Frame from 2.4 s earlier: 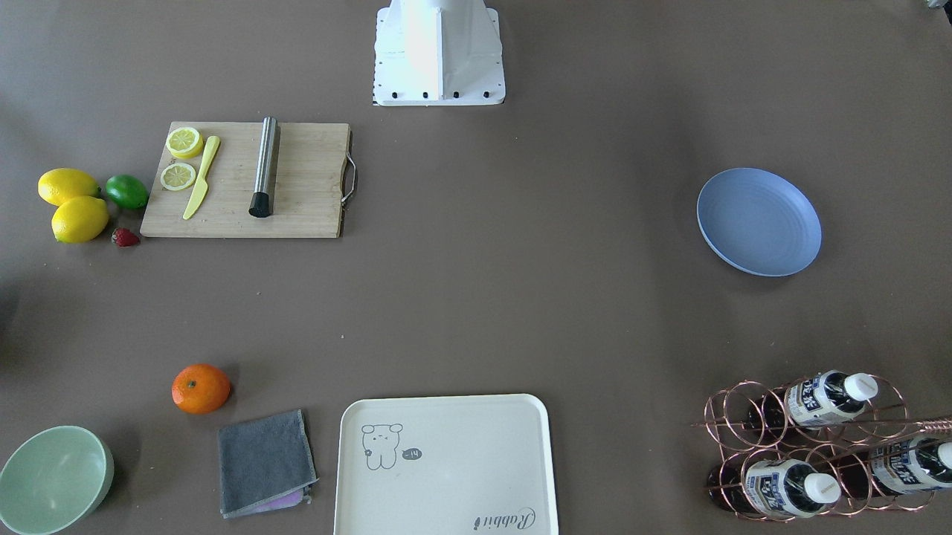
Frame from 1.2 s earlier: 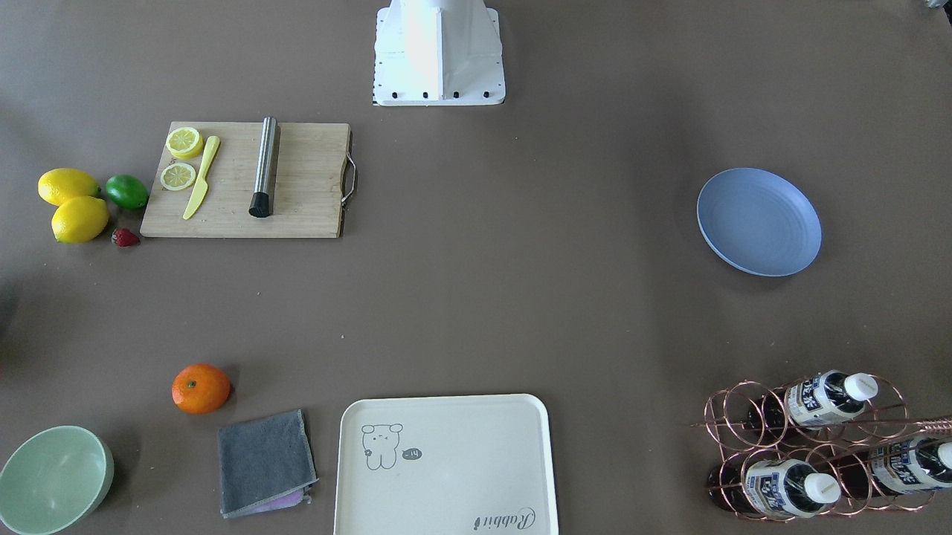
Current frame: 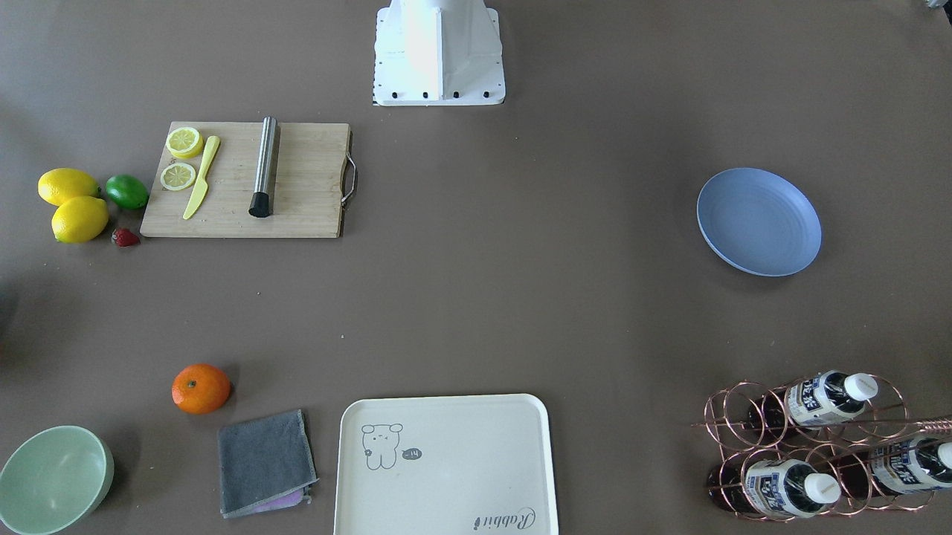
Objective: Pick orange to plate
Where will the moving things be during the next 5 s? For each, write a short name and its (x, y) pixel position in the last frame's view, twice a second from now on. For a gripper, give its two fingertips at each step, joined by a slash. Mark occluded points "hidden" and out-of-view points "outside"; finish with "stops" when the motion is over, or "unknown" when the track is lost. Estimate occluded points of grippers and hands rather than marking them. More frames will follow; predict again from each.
blue plate: (759, 221) (759, 221) (759, 221) (759, 221) (759, 221) (747, 222) (704, 227) (578, 246) (452, 265) (442, 273) (441, 271)
right gripper: outside outside (849, 241)/(894, 256) (830, 241)/(863, 253) (811, 242)/(832, 251) (799, 239)/(811, 245) (763, 238)/(769, 242) (639, 249)/(644, 253) (516, 261)/(520, 264) (502, 266)/(508, 270) (495, 262)/(518, 267)

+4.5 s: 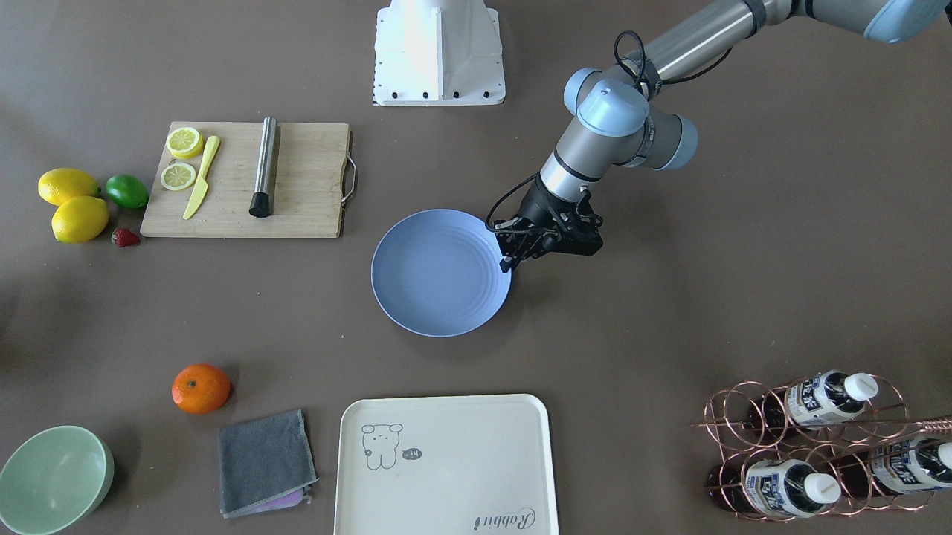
orange: (201, 388) (201, 388) (201, 388) (201, 388) (201, 388) (201, 388) (201, 388) (201, 388) (201, 388) (204, 387) (239, 376)
left gripper: outside outside outside outside (162, 320)/(89, 325) (184, 345)/(112, 352) (205, 371)/(135, 379) (218, 380)/(151, 389) (227, 381)/(163, 391) (238, 381)/(177, 391) (271, 372)/(211, 380)

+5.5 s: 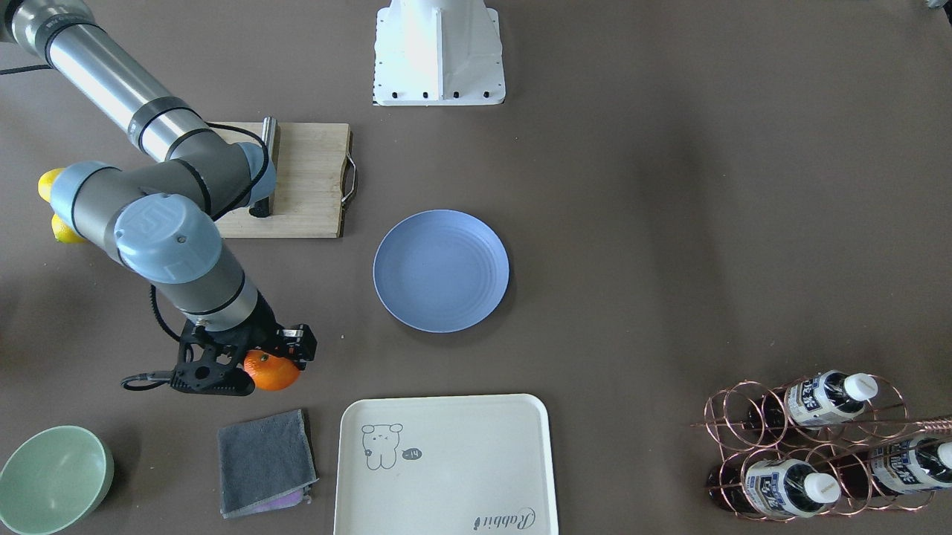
orange: (272, 366) (346, 323) (420, 280) (442, 267) stops
left gripper: (302, 363)/(242, 369) (373, 323)/(319, 323) (444, 283)/(395, 277) (457, 275)/(406, 268) (444, 282)/(389, 276) (207, 286)/(135, 288) (94, 288)/(13, 294) outside outside outside outside

